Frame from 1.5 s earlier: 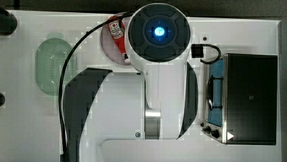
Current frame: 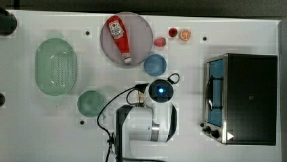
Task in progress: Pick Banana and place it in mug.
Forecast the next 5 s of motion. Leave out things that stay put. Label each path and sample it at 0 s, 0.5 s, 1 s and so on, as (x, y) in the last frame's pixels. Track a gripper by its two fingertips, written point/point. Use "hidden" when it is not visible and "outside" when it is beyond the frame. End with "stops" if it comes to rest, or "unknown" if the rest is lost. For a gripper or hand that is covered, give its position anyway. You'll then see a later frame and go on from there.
peeled yellow toy banana: (145, 97) hidden hidden hidden hidden (148, 96) (113, 108) (95, 113) (96, 109) (96, 105) hidden
gripper: (162, 106)/(143, 108) (159, 91)/(143, 98) (152, 98)/(144, 102) (160, 95)/(152, 98) (162, 100)/(152, 104) (140, 93)/(130, 97) (101, 106)/(90, 108) (93, 108)/(82, 110) (98, 106)/(84, 107) (100, 99)/(79, 99) (120, 87)/(95, 84)

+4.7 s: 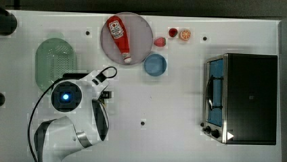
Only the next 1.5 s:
gripper: (104, 95)/(82, 95) (132, 93)/(105, 86) (183, 100)/(157, 83) (191, 113)/(168, 90)

